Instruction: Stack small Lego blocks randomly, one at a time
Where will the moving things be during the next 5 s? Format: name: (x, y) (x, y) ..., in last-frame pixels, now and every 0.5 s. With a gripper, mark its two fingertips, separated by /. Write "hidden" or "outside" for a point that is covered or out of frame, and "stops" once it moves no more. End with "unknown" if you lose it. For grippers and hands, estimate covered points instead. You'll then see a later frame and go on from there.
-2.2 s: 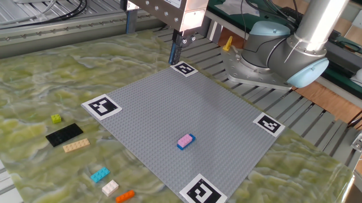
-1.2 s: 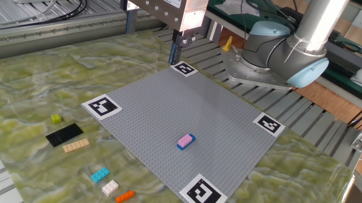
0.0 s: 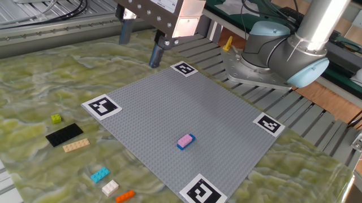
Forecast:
robot gripper: (123, 43)/(153, 67) (134, 51)/(146, 62) (143, 57)/(147, 60) (148, 58)/(152, 61) (150, 57)/(154, 60) (145, 52)/(149, 55) (143, 50)/(148, 53) (148, 58)/(153, 60) (149, 65)/(154, 68) (143, 89)/(147, 92) (127, 123)/(132, 127)

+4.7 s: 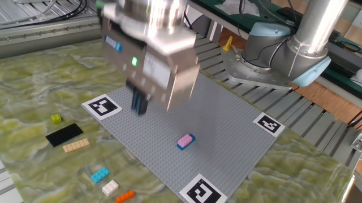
robot gripper: (135, 111)/(140, 114) (122, 132)/(126, 136) (110, 137)/(114, 141) (108, 134)/(117, 142) (108, 148)/(120, 160) (128, 167)/(139, 180) (141, 186)/(145, 191) (143, 184)/(152, 194) (144, 183)/(156, 196) outside outside

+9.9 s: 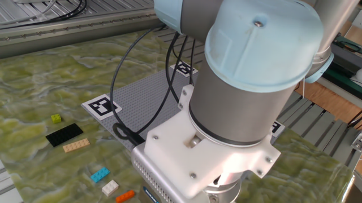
green Lego brick: hidden hidden hidden hidden hidden hidden hidden hidden (188, 179) (195, 176) (201, 174)
robot gripper: outside outside outside outside outside outside outside outside (183, 176)/(193, 187) (189, 173)/(199, 184) (196, 171)/(205, 181)

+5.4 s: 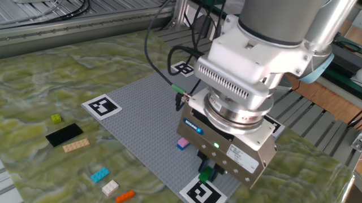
green Lego brick: (206, 174) (208, 167) (208, 165) stops
robot gripper: (201, 172)/(211, 181) (202, 165)/(212, 173) (203, 163)/(213, 171) stops

